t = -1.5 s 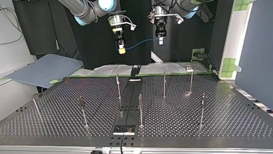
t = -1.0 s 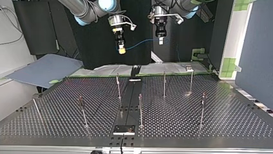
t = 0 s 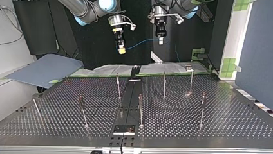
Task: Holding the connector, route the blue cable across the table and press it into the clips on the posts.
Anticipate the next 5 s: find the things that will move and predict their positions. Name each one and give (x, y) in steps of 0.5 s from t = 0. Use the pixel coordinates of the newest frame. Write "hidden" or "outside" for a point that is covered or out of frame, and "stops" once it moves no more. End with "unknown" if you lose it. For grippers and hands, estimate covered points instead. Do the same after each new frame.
blue cable with connector: (155, 40) (155, 40) (155, 40) (155, 40) (155, 39) (156, 39) (155, 39) (154, 39) (157, 37) (159, 35) (164, 41)
robot's left gripper: (161, 44) (161, 44) (161, 44) (161, 44) (161, 44) (161, 44) (161, 42) (161, 42) (161, 42) (166, 39) (172, 46)
robot's right gripper: (123, 51) (123, 51) (123, 51) (123, 51) (123, 51) (123, 51) (123, 51) (124, 49) (125, 42) (126, 43) (133, 53)

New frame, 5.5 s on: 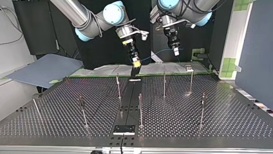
blue cable with connector: (167, 50) (173, 55) (177, 62) (181, 68) (186, 75) (191, 81) (194, 86) (196, 90) (198, 94) (197, 98) (197, 98)
robot's left gripper: (177, 55) (184, 60) (191, 65) (200, 72) (206, 82) (212, 88) (214, 94) (217, 98) (228, 104) (220, 109) (219, 109)
robot's right gripper: (138, 63) (141, 68) (150, 70) (154, 75) (157, 85) (161, 92) (163, 98) (165, 98) (163, 103) (161, 109) (160, 110)

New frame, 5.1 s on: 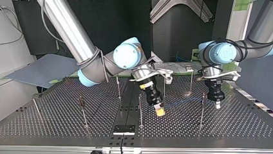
blue cable with connector: (197, 98) (197, 96) (198, 96) (198, 95) (198, 95) (198, 95) (198, 95) (198, 95) (198, 95) (197, 94) (196, 87)
robot's left gripper: (219, 108) (222, 105) (214, 96) (211, 87) (205, 83) (196, 87) (193, 93) (193, 102) (192, 103) (194, 101) (188, 91)
robot's right gripper: (161, 110) (160, 105) (159, 103) (158, 103) (158, 102) (158, 102) (158, 102) (158, 102) (156, 103) (155, 102) (153, 95)

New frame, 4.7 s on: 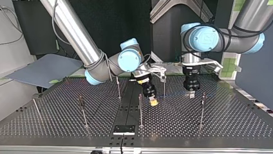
blue cable with connector: (197, 93) (196, 83) (192, 87) (192, 86) (192, 87) (192, 88) (190, 89) (189, 90) (188, 90) (186, 91) (186, 92)
robot's left gripper: (192, 97) (186, 85) (179, 77) (176, 75) (175, 78) (175, 82) (177, 90) (179, 91) (179, 87) (178, 78) (172, 69)
robot's right gripper: (154, 100) (152, 91) (148, 81) (146, 75) (142, 77) (140, 80) (135, 84) stops

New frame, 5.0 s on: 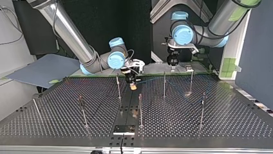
blue cable with connector: (186, 92) (184, 91) (183, 90) (183, 90) (183, 90) (183, 90) (183, 90) (182, 90) (181, 90) (179, 90) (176, 89)
robot's left gripper: (172, 69) (162, 70) (151, 73) (153, 82) (153, 83) (154, 83) (155, 84) (156, 85) (156, 87) (158, 88) (158, 90)
robot's right gripper: (134, 85) (131, 86) (129, 86) (129, 86) (129, 86) (128, 86) (127, 87) (126, 90) (122, 91) (117, 89) (113, 92)

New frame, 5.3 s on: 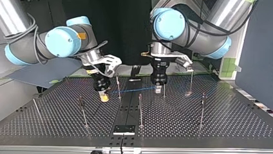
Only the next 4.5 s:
blue cable with connector: (174, 89) (171, 87) (171, 88) (171, 90) (168, 94) (167, 96) (167, 97) (168, 96) (168, 95) (167, 94)
robot's left gripper: (158, 92) (154, 94) (155, 97) (156, 104) (157, 111) (158, 116) (160, 115) (164, 114) (165, 116) (161, 110)
robot's right gripper: (107, 95) (98, 97) (105, 95) (102, 98) (98, 102) (91, 105) (90, 106) (95, 105) (94, 108) (94, 109)

